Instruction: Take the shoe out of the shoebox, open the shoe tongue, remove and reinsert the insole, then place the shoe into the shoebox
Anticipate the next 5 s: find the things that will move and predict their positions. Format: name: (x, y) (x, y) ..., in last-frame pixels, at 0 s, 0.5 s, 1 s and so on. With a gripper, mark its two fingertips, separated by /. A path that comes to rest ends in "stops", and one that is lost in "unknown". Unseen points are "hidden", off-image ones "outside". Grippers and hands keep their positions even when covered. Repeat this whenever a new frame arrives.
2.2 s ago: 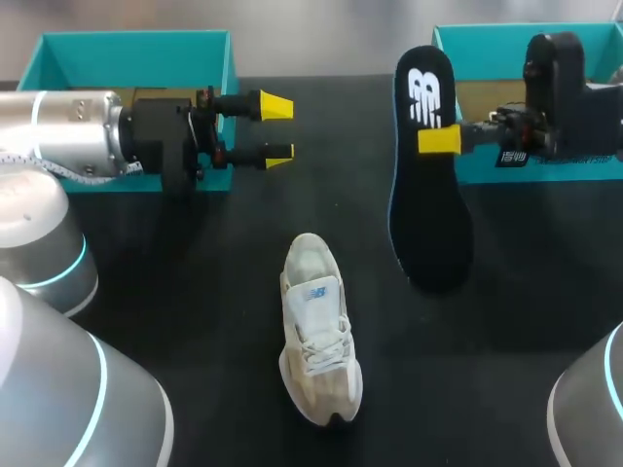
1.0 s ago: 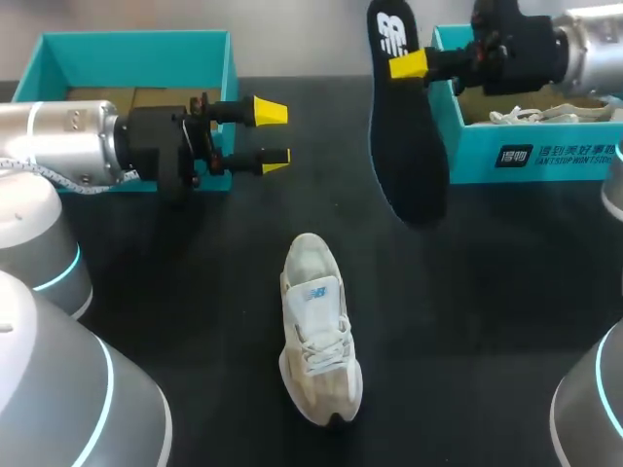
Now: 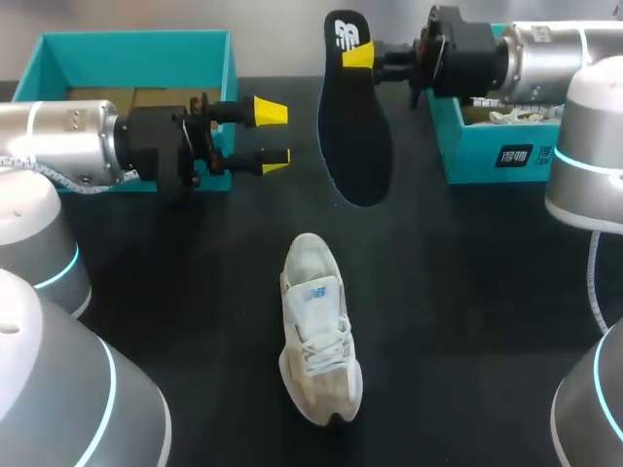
black and blue insole: (353, 113) (346, 117) (332, 120) (329, 124) (329, 121) (330, 119) (330, 117) (321, 117) (286, 132) (273, 127) (266, 117)
robot's left gripper: (285, 109)/(287, 148) (286, 109)/(288, 147) (284, 99)/(286, 139) (306, 87)/(306, 119) (324, 90)/(323, 110) (331, 94)/(330, 106) (333, 98)/(333, 101) (324, 97)/(324, 101) (284, 115)/(285, 119) (276, 122)/(276, 127) (262, 110)/(262, 114)
robot's right gripper: (340, 54)/(340, 55) (333, 58)/(333, 60) (320, 62)/(320, 64) (317, 65)/(317, 67) (317, 65)/(317, 67) (317, 65)/(317, 67) (317, 65)/(317, 66) (324, 46)/(322, 80) (339, 50)/(337, 107) stops

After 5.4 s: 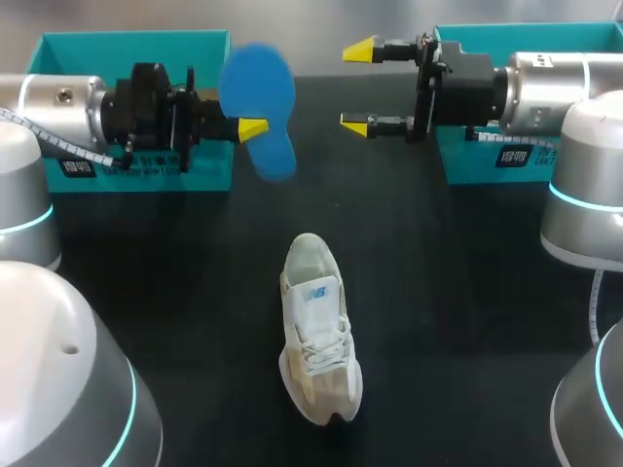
black and blue insole: (260, 109) (258, 111) (262, 126) (260, 147) (258, 158) (260, 163) stops
robot's left gripper: (266, 111)/(266, 115) (260, 111)/(259, 113) (266, 122)/(265, 123) (263, 130)/(261, 128) (260, 138)/(259, 136) stops
robot's right gripper: (340, 50)/(338, 107) (340, 50)/(338, 107) (340, 50)/(338, 107) (340, 50)/(338, 107) (338, 54)/(339, 110) (334, 33)/(351, 89) outside/(344, 53) (265, 6)/(326, 48) (238, 22)/(310, 40) (234, 47)/(303, 37) (253, 34)/(323, 29)

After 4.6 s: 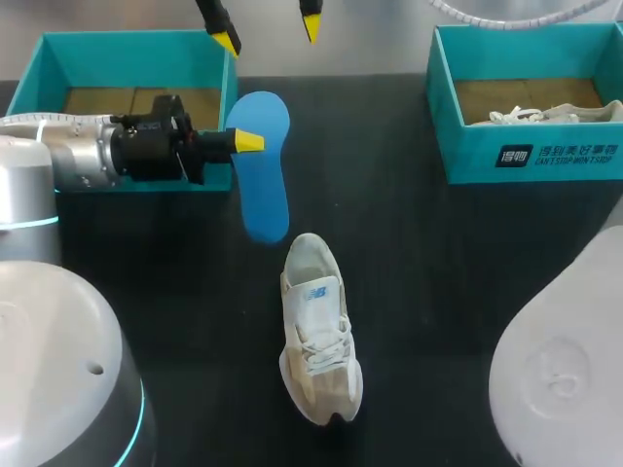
black and blue insole: (260, 164) (260, 164) (260, 165) (260, 165) (260, 165) (260, 165) (260, 165) (257, 159) (247, 132) (248, 118) (249, 105)
robot's left gripper: (262, 140)/(261, 137) (262, 140)/(262, 137) (262, 140)/(261, 137) (261, 140)/(261, 137) (262, 139)/(261, 137) (262, 140)/(261, 137) (262, 139)/(261, 137) (261, 137)/(260, 134) (247, 111)/(247, 110) (250, 110)/(250, 111) (253, 105)/(254, 106)
robot's right gripper: (239, 46)/(307, 33) (257, 34)/(327, 33) (278, 37)/(348, 48) (293, 37)/(356, 65) (307, 48)/(357, 88) (319, 56)/(353, 105) (324, 64)/(344, 116) (324, 68)/(338, 121) (324, 74)/(336, 126) stops

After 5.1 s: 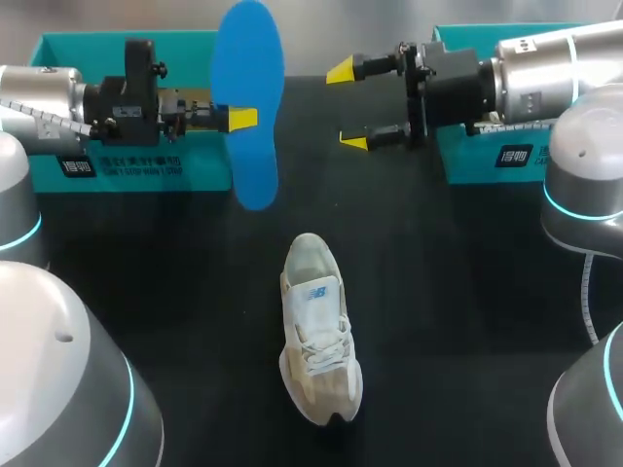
black and blue insole: (249, 102) (235, 86) (231, 94) (245, 113) (257, 123) (259, 133) (262, 129) (263, 128) (265, 127) stops
robot's left gripper: (254, 106)/(254, 108) (241, 86)/(242, 89) (234, 97)/(234, 101) (255, 107)/(255, 112) (259, 109)/(259, 113) (261, 114)/(261, 118) (264, 110)/(264, 113) (267, 107)/(267, 110) (267, 111)/(267, 113) stops
robot's right gripper: (324, 73)/(336, 126) (325, 73)/(337, 126) (325, 73)/(337, 126) (325, 73)/(337, 126) (325, 73)/(337, 126) (325, 73)/(337, 126) (325, 73)/(337, 126) (311, 92)/(321, 142) (295, 98)/(308, 147) (270, 112)/(284, 156) (265, 127)/(272, 149)

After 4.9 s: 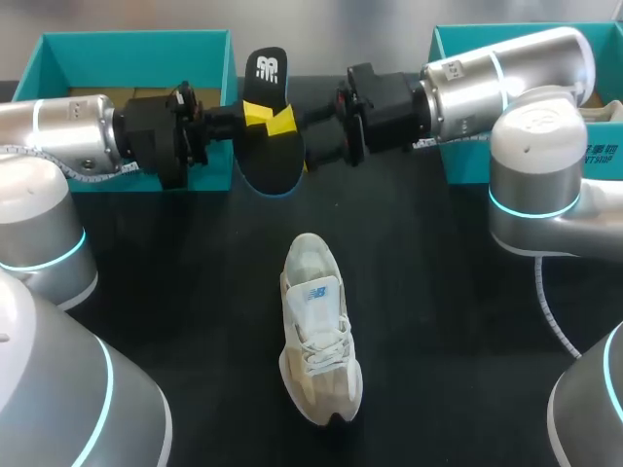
black and blue insole: (268, 125) (272, 126) (273, 128) (274, 130) (283, 131) (294, 132) (303, 130) (311, 126) (315, 122) (315, 137) (314, 148)
robot's left gripper: (271, 110)/(271, 113) (274, 111)/(274, 114) (275, 113)/(275, 115) (277, 114)/(277, 117) (274, 108)/(274, 128) (253, 108)/(243, 166) (249, 114)/(236, 174) (244, 157)/(234, 218) (236, 171)/(236, 225) (241, 202)/(240, 253) (246, 213)/(244, 264)
robot's right gripper: (264, 124)/(273, 151) (265, 133)/(270, 148) (264, 136)/(267, 147) (264, 141)/(265, 143) (266, 142)/(267, 144) (285, 144)/(286, 146) (287, 141)/(288, 142) (304, 151)/(305, 152) (306, 146)/(307, 146) (307, 163)/(308, 163) (306, 170)/(307, 169)

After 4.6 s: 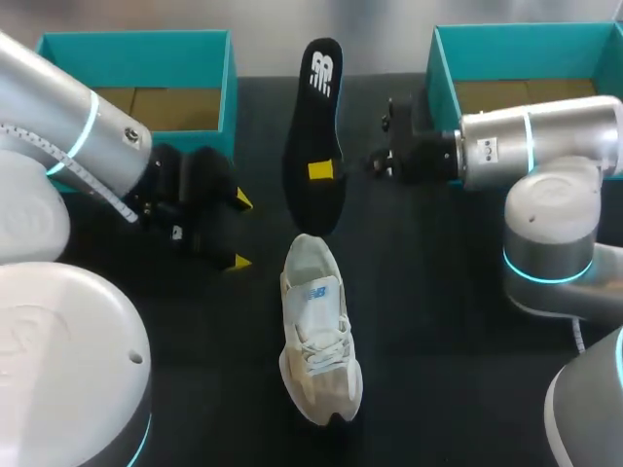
black and blue insole: (315, 141) (313, 150) (310, 161) (309, 164) (308, 168) (307, 170) (306, 171) (306, 177) (306, 182) (303, 188) (305, 195)
robot's left gripper: (243, 205)/(243, 256) (245, 216)/(242, 266) (247, 239)/(244, 288) (251, 244)/(248, 293) (265, 248)/(265, 295) (266, 246)/(267, 293) (269, 250)/(269, 297) stops
robot's right gripper: (307, 165)/(307, 165) (305, 174)/(305, 173) (301, 187)/(301, 187) (301, 190)/(301, 190) (300, 196)/(300, 195) (300, 194)/(300, 194) (296, 197)/(297, 196) (294, 198)/(294, 197) (297, 205)/(297, 204) (292, 213)/(292, 212) (293, 219)/(293, 219)

